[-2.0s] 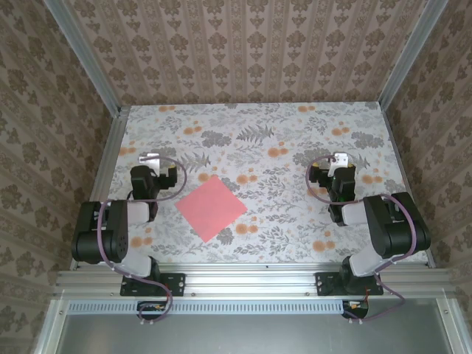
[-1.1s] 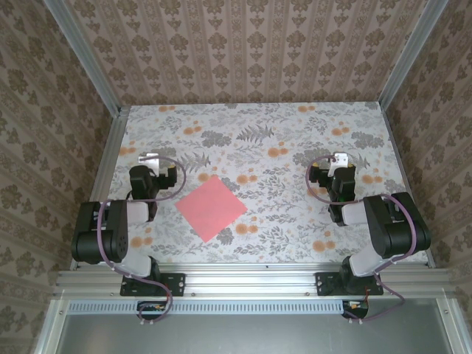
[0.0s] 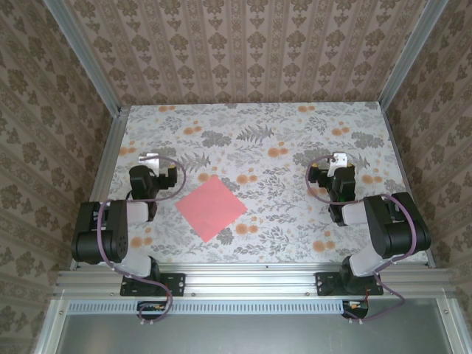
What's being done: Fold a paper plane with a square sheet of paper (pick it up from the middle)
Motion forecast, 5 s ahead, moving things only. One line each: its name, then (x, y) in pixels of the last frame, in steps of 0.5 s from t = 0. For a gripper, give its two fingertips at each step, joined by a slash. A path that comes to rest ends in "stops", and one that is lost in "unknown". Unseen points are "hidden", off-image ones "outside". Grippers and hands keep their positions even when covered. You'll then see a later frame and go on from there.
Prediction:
pink square paper sheet: (211, 208) (211, 208) (211, 208) (211, 208) (212, 207) (239, 201) (262, 197) (267, 198) stops
robot's left gripper: (145, 166)/(170, 167) (128, 152)/(156, 151) (123, 165)/(147, 151) (137, 183)/(160, 170) (142, 194)/(164, 181) (157, 195)/(178, 184) (174, 197)/(197, 190) (170, 192)/(193, 185) (162, 195)/(186, 187) (176, 199)/(199, 192) (198, 193)/(222, 189)
robot's right gripper: (315, 164)/(340, 164) (315, 146)/(342, 147) (271, 157)/(286, 165) (211, 189)/(226, 190) (203, 195)/(219, 195) (228, 188)/(244, 189) (265, 183)/(282, 184) (263, 185)/(279, 186) (269, 200)/(285, 202) (267, 196)/(287, 193) (265, 196)/(285, 191)

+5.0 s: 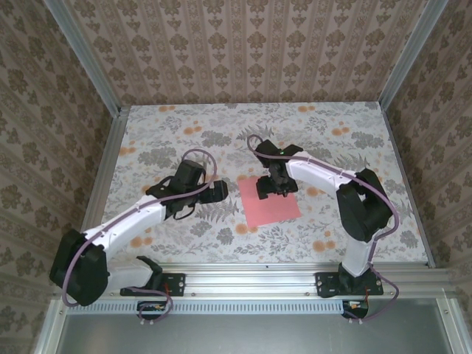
pink square paper sheet: (269, 200) (269, 200) (269, 200) (269, 200) (268, 197) (256, 191) (256, 192) (264, 194) stops
robot's left gripper: (198, 193)/(222, 189) (192, 194)/(215, 187) (191, 193)/(214, 186) (192, 193)/(215, 186) (192, 193)/(215, 186) (193, 194)/(215, 187) (198, 192)/(221, 186) (212, 190)/(233, 186) (222, 193)/(240, 188) stops
robot's right gripper: (265, 195)/(285, 191) (260, 199)/(280, 194) (257, 202)/(278, 197) (257, 202)/(277, 198) (261, 201)/(274, 198) (249, 188)/(259, 189) (257, 189)/(267, 193) (268, 193)/(281, 197) (268, 195)/(282, 198) (266, 198)/(279, 200) (265, 197)/(278, 200)

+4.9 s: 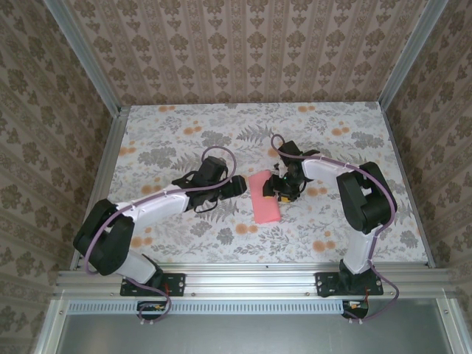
robot's left gripper: (224, 191)/(242, 186) (225, 190)/(243, 185) (225, 190)/(243, 185) (226, 190)/(244, 185) (234, 189)/(242, 186) (254, 187)/(255, 187) (255, 190)/(255, 190) (255, 193)/(255, 193) stops
robot's right gripper: (266, 197)/(278, 200) (264, 196)/(277, 199) (263, 197)/(276, 199) (264, 198)/(277, 199) (265, 198)/(277, 199) (265, 198)/(277, 199) (265, 198)/(277, 199) (265, 198)/(277, 200) (264, 197)/(277, 199) (270, 181)/(277, 183) (267, 192)/(269, 193)

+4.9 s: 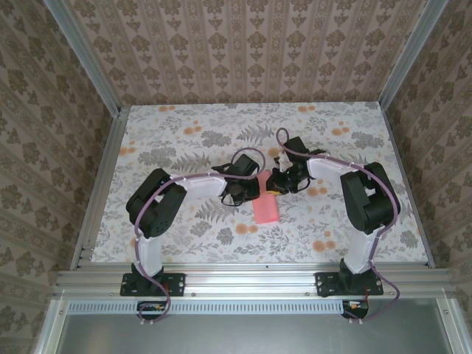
robot's right gripper: (266, 191)/(268, 191) (269, 197)/(271, 198) (270, 199)/(273, 200) (271, 204)/(274, 205) (273, 210)/(276, 212) (275, 215)/(278, 216) (276, 216)/(278, 217) (277, 214)/(279, 215) (271, 193)/(274, 194) (270, 183)/(272, 185) (270, 185)/(273, 186)

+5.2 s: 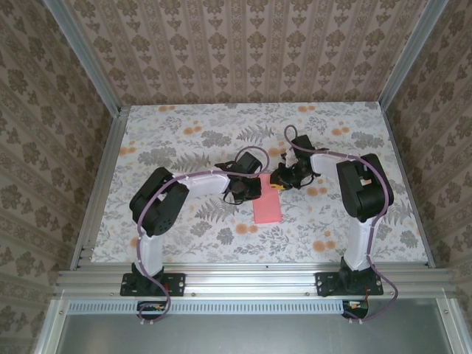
robot's right gripper: (270, 184)/(273, 186) (269, 179)/(271, 181) (268, 174)/(271, 175) (269, 174)/(272, 176) (269, 171)/(271, 173) (271, 171)/(273, 173) (271, 178)/(274, 180) (274, 182)/(276, 184) (275, 191)/(277, 192) (274, 199)/(277, 201) (273, 200)/(276, 201)

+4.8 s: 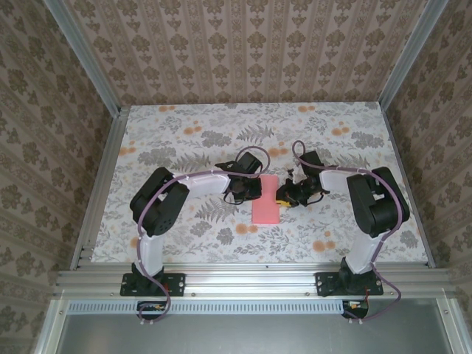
robot's right gripper: (275, 201)/(277, 202) (271, 204)/(274, 206) (272, 207)/(275, 209) (272, 215)/(275, 216) (274, 220)/(276, 221) (275, 222)/(277, 224) (273, 206)/(276, 208) (271, 204)/(274, 206) (272, 185)/(274, 187) (270, 179)/(273, 181) (270, 179)/(273, 181)

